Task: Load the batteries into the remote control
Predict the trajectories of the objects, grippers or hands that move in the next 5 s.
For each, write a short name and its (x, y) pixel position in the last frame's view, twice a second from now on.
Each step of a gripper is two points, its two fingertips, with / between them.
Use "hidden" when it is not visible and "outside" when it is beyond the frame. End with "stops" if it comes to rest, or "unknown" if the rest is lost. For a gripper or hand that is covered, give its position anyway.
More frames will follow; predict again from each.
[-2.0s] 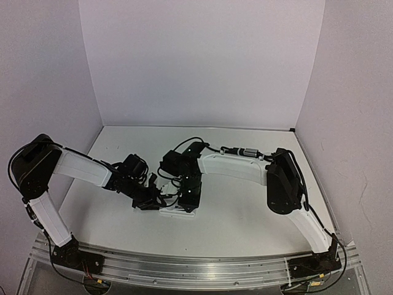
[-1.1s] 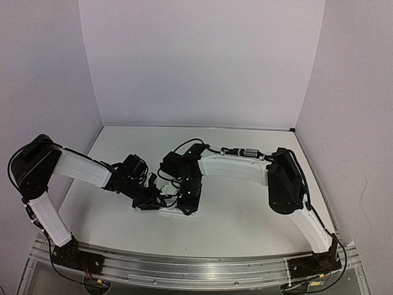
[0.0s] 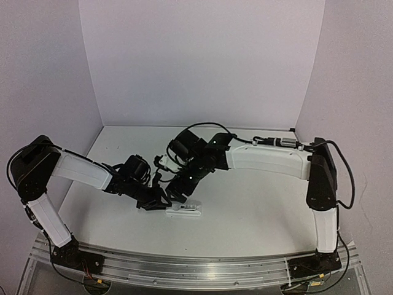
white remote control: (184, 209) (184, 209) (184, 209) (184, 209) (184, 209) (184, 209) (184, 209) (184, 209) (184, 209) (183, 209) (181, 197)
robot's left gripper: (165, 207)/(171, 205) (165, 208)/(171, 206) (162, 212)/(168, 210) (164, 210)/(169, 209) (164, 211)/(169, 210) (164, 212)/(170, 210) (164, 212)/(170, 210) (151, 184)/(172, 180) (117, 177)/(139, 169) (115, 183)/(137, 175) (123, 167)/(143, 162)
robot's right gripper: (171, 198)/(184, 178) (201, 181)/(224, 181) (195, 195)/(214, 202) (193, 202)/(209, 210) (192, 204)/(205, 210) (194, 206)/(203, 210) (195, 206)/(203, 210) (189, 193)/(205, 189) (192, 212)/(195, 194) (191, 219)/(191, 204) (185, 209)/(189, 202)

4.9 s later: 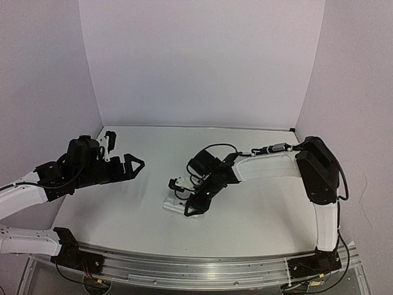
white remote control: (181, 206) (181, 134) (182, 121) (182, 119) (182, 120) (182, 117) (175, 113) (170, 113) (161, 109) (175, 167) (184, 196)
robot's left gripper: (122, 170)/(143, 165) (142, 136)/(153, 142) (166, 127)/(164, 135) (170, 111)/(165, 121) (178, 114)/(172, 118) (182, 112)/(175, 115) (178, 111)/(173, 112) (172, 115)/(169, 116) (160, 104)/(159, 104) (173, 175)/(176, 173) (183, 195)/(186, 193)
robot's right gripper: (187, 212)/(190, 204) (182, 136)/(183, 143) (186, 123)/(181, 132) (191, 123)/(184, 132) (190, 125)/(183, 134) (190, 122)/(183, 131) (183, 116)/(177, 126) (183, 117)/(175, 130) (198, 122)/(193, 140) (235, 131)/(248, 142) (243, 158)/(263, 162)

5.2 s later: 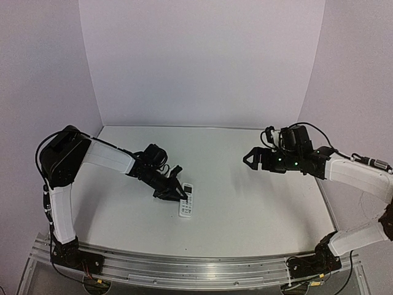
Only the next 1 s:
robot's left gripper: (182, 200)/(186, 198) (165, 192)/(184, 188) (100, 148)/(124, 135)
robot's right gripper: (245, 159)/(264, 163) (246, 161)/(267, 163) (259, 163)/(282, 166)

